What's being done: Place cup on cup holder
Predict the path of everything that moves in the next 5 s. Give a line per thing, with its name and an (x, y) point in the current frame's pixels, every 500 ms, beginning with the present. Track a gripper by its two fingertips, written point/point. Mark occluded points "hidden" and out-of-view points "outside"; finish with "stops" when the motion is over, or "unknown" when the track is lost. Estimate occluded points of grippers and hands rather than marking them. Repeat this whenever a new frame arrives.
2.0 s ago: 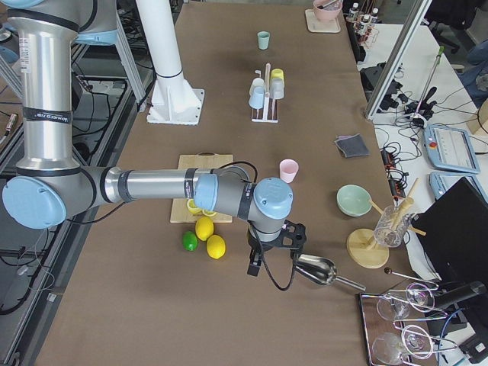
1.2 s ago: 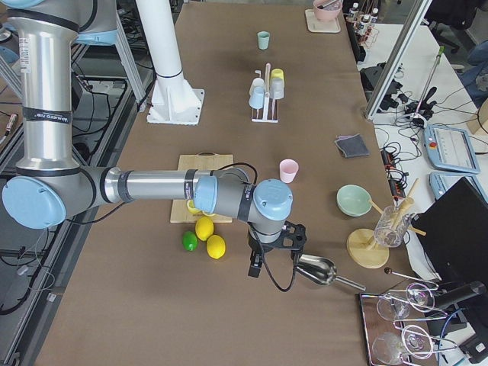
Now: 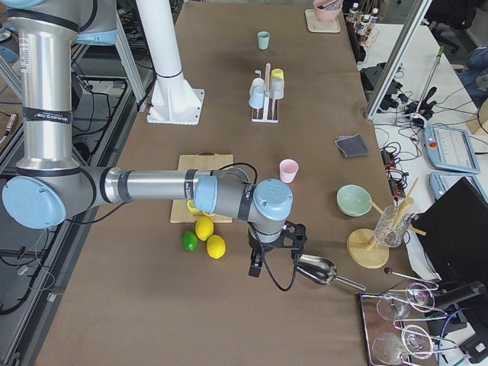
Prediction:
robot's left gripper: outside outside outside outside (289, 1)/(284, 8) (291, 15)/(286, 22) (285, 25)/(280, 32) (278, 33)/(273, 39) (274, 36)/(267, 42) (273, 39)/(266, 44) (271, 41)/(264, 47)
robot's right gripper: (260, 242)/(255, 270) (261, 241)/(256, 269) (263, 243)/(259, 271) (266, 236)/(267, 263) (274, 199)/(283, 219) (274, 167)/(288, 182) (286, 158)/(301, 170) (284, 151)/(301, 161) (283, 154)/(302, 160) (281, 158)/(300, 161) (281, 161)/(301, 163)

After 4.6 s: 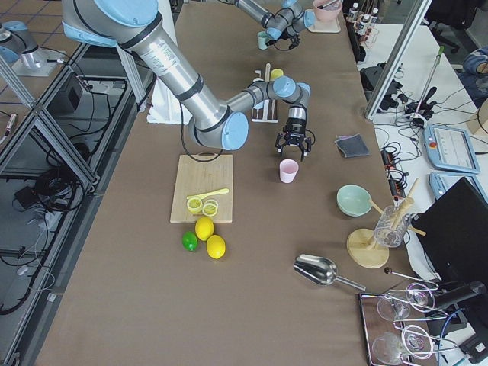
robot's right gripper: (281, 159)/(301, 162) (281, 161)/(301, 163) (279, 162)/(298, 164) (277, 164)/(296, 165) (277, 165)/(297, 166) (278, 165)/(297, 166) (278, 166)/(298, 167) (278, 168)/(298, 169) (277, 169)/(297, 170) (277, 171)/(297, 172) (276, 173)/(297, 174)

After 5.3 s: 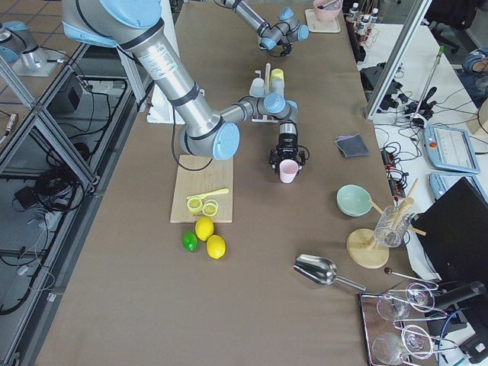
pink cup: (288, 171) (288, 172) (287, 173) (287, 174) (287, 175) (289, 173) (293, 168) (299, 164) (307, 161) (309, 151) (311, 139)
mint green cup: (263, 40) (263, 40) (265, 36) (267, 31) (270, 24) (273, 15) (277, 9) (281, 6) (285, 7) (281, 8) (276, 8)
robot's left gripper: (267, 40)/(259, 45) (267, 40)/(259, 45) (266, 40)/(259, 45) (266, 37)/(260, 41) (271, 24)/(265, 28) (275, 15)/(269, 20) (278, 8)/(271, 14) (284, 3)/(277, 10) (290, 6)/(283, 13) (285, 9)/(278, 14) (282, 6)/(274, 11)
robot's right gripper: (276, 174)/(297, 175) (275, 177)/(296, 178) (275, 179)/(295, 180) (275, 180)/(296, 181) (275, 182)/(295, 183) (280, 182)/(296, 183) (287, 178)/(304, 180) (288, 165)/(305, 169) (297, 166)/(315, 169) (300, 152)/(317, 156) (301, 141)/(318, 142)

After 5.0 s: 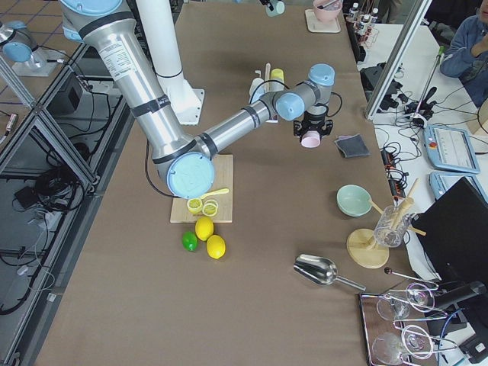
pink cup: (311, 138) (313, 136) (315, 130) (316, 121) (316, 108) (314, 93) (311, 82) (302, 80) (293, 78) (287, 77) (283, 78)
mint green cup: (275, 8) (274, 17) (263, 30) (248, 44) (246, 50) (249, 52) (252, 55) (254, 58) (255, 61) (256, 63) (256, 66)
robot's left gripper: (282, 6)/(273, 11) (281, 13)/(271, 18) (271, 28)/(261, 32) (253, 41)/(243, 46) (251, 49)/(242, 54) (253, 49)/(244, 54) (259, 50)/(250, 57) (261, 54)/(252, 61) (262, 55)/(254, 62) (263, 61)/(254, 67) (263, 61)/(254, 68)
robot's right gripper: (301, 141)/(318, 141) (305, 139)/(321, 137) (305, 136)/(322, 135) (307, 124)/(323, 125) (309, 108)/(326, 110) (309, 96)/(326, 98) (300, 81)/(316, 84) (282, 76)/(296, 78) (281, 74)/(296, 75) (276, 72)/(292, 70) (276, 72)/(290, 70)

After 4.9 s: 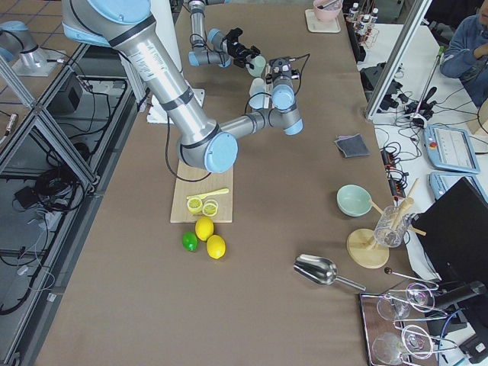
pink cup: (283, 77) (282, 80) (281, 84) (280, 86) (278, 88) stops
mint green cup: (256, 66) (257, 66) (257, 67) (257, 70) (257, 73) stops
robot's left gripper: (263, 61)/(254, 68) (263, 61)/(255, 68) (263, 62)/(255, 69) (263, 59)/(252, 68) (264, 57)/(252, 66) (269, 43)/(258, 52) (275, 38)/(264, 48) (293, 44)/(283, 57) (312, 35)/(304, 50) (324, 15)/(317, 28) (322, 14)/(316, 26)
robot's right gripper: (275, 72)/(290, 69) (274, 73)/(289, 71) (276, 76)/(290, 74) (276, 79)/(290, 77) stops

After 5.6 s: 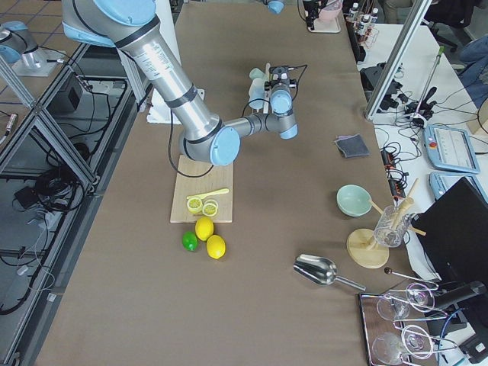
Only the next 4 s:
robot's left gripper: (316, 19)/(312, 30) (314, 21)/(310, 32) (308, 13)/(305, 23) (295, 1)/(294, 9) outside outside outside outside outside
robot's right gripper: (273, 80)/(288, 79) (271, 80)/(290, 79) (272, 80)/(290, 79) (278, 82)/(296, 81) (290, 88)/(309, 90) (300, 99)/(317, 107) (307, 122)/(321, 135) (300, 140)/(315, 152) (276, 167)/(291, 181)

